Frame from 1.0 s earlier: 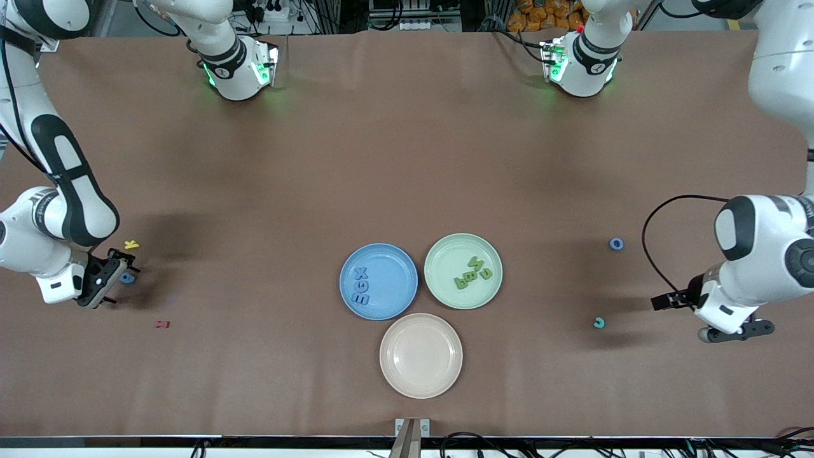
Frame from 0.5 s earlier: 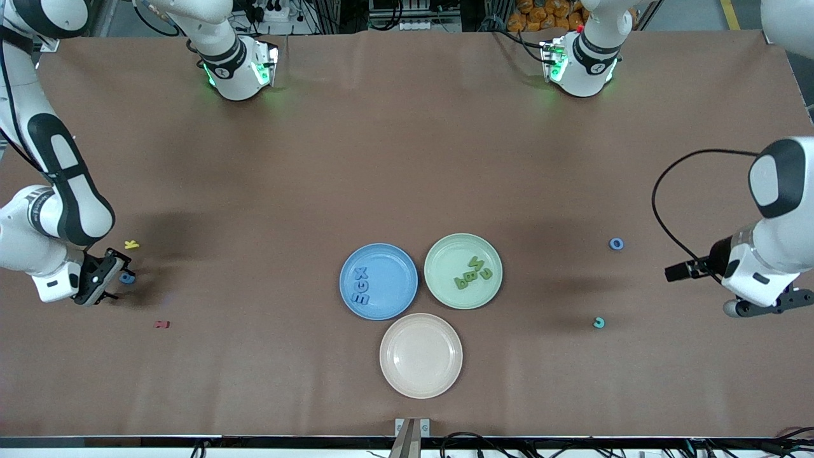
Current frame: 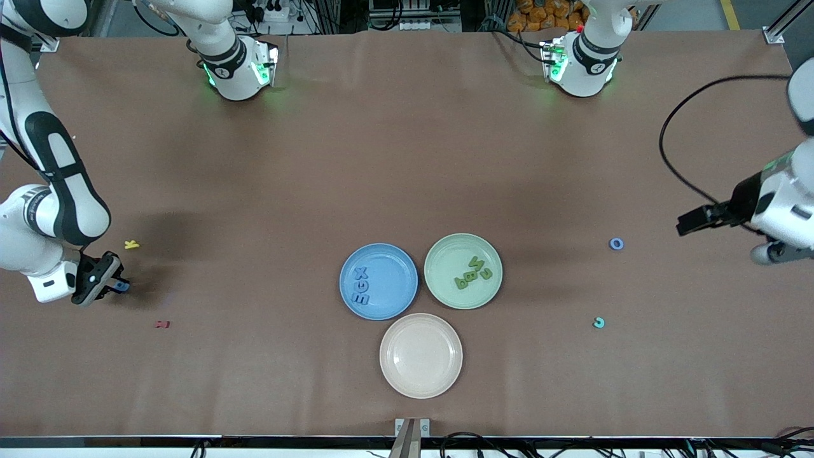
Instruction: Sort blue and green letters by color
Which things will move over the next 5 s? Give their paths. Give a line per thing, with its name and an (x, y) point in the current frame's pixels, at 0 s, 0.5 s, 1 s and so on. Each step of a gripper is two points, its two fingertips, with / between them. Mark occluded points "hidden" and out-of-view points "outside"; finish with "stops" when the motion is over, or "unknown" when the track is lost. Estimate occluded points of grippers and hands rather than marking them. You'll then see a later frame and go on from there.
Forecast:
small blue letter: (122, 286) (137, 300) (167, 314) (226, 315) hidden hidden hidden hidden (389, 277) stops
robot's left gripper: (681, 232)/(727, 223) (701, 191)/(754, 188) (704, 183)/(758, 181) (698, 185)/(752, 183) (699, 185)/(753, 183) (698, 190)/(750, 187) (692, 192)/(745, 190) (681, 189)/(733, 188) stops
robot's right gripper: (118, 290)/(124, 281) (134, 303)/(141, 294) (165, 316)/(173, 308) (221, 316)/(230, 310) (280, 310)/(289, 305) (343, 291)/(352, 288) (348, 279)/(377, 278) (298, 294)/(332, 298) (214, 297)/(250, 298) (191, 252)/(229, 252) (177, 228)/(217, 229)

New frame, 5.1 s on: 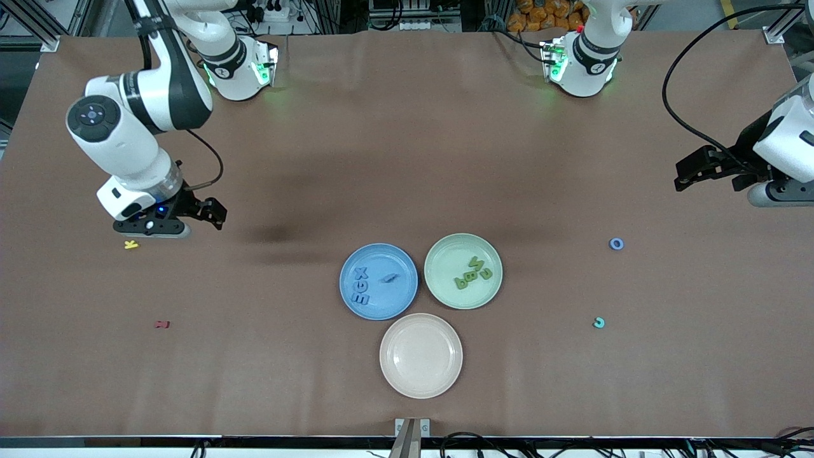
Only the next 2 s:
robot's right gripper: (178, 225)/(218, 226) (149, 206)/(193, 206) (95, 177)/(146, 177) (78, 169)/(130, 170) (77, 169)/(130, 170)

